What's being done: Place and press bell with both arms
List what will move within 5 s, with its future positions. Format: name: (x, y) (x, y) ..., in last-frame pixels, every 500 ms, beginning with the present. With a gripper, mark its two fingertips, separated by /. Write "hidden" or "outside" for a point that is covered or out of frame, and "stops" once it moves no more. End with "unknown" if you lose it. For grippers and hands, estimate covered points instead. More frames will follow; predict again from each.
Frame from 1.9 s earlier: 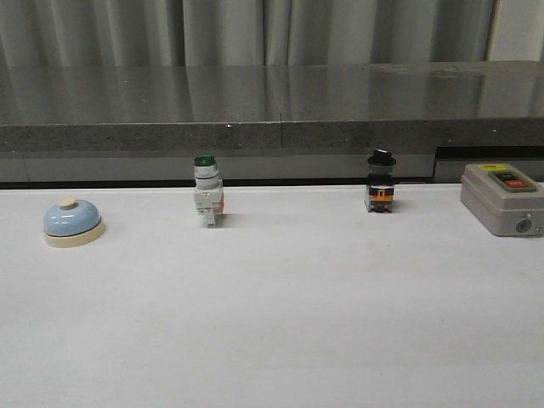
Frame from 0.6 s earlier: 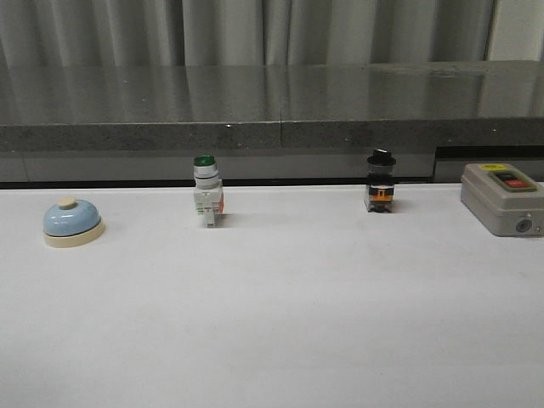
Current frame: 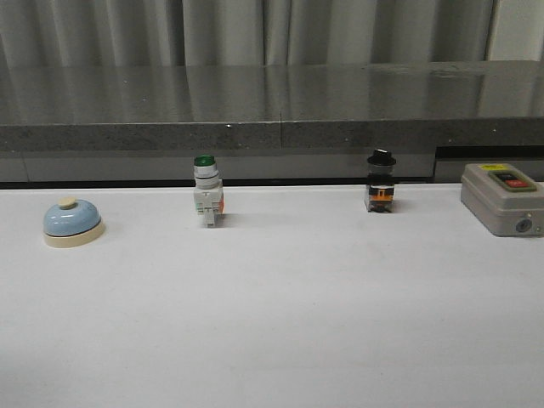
blue bell with cream base: (73, 224) (73, 224) (73, 224) (73, 224) (73, 224) (60, 199) (111, 171) (218, 195) (285, 238) (288, 266) (288, 266)
robot's left gripper: outside outside (4, 145)/(62, 147) (35, 211)/(87, 214) (49, 234)/(92, 237) (40, 223)/(79, 226) (67, 164)/(107, 169) (220, 201)/(259, 214) (274, 243)/(313, 260) (269, 267)/(310, 287) (266, 254)/(319, 279)

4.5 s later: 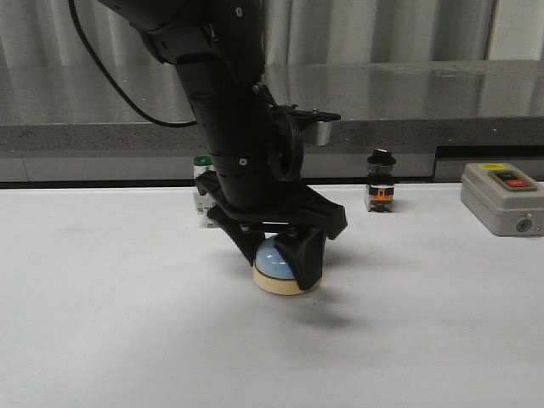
robot's left gripper: (269, 267)/(310, 287) (266, 254)/(319, 279) (198, 171)/(252, 184) outside/(52, 127) outside outside outside outside outside outside outside

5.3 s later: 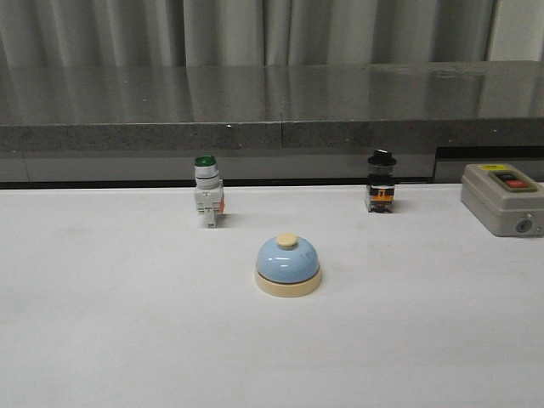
robot's right gripper: outside outside outside outside outside (490, 143)/(490, 143) (332, 192)/(332, 192) (286, 218)/(286, 218) (283, 234)/(283, 234) (347, 111)/(347, 111) outside

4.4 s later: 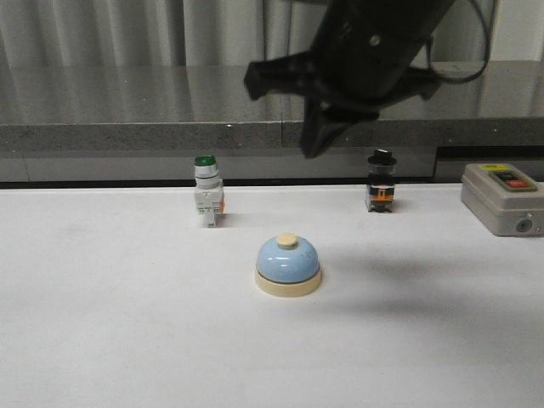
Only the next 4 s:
robot's right gripper: (317, 141)/(317, 141) (503, 18)/(503, 18) outside outside stops

